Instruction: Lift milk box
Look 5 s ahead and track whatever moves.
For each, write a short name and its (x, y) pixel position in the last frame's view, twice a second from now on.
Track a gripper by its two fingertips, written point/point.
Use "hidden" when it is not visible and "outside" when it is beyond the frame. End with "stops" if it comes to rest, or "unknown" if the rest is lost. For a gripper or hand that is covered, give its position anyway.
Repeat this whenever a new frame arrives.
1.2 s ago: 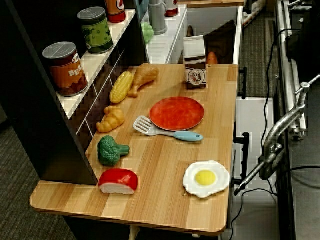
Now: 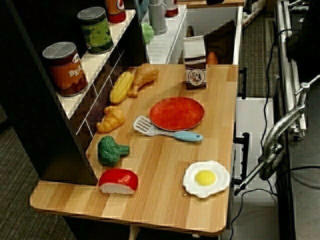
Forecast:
brown and white milk carton: (195, 62) (195, 62) (195, 62) (195, 62) (195, 62) (195, 63) (195, 63) (195, 63) (195, 63) (196, 67) (197, 69)
black gripper: (215, 4)/(215, 0) (209, 11)/(209, 4) (203, 19)/(203, 8) (194, 27)/(196, 15) (194, 31)/(194, 19) (195, 35)/(195, 23) (196, 39)/(195, 27) (196, 46)/(195, 33) (197, 52)/(195, 39) (197, 61)/(195, 48) (197, 66)/(196, 54)

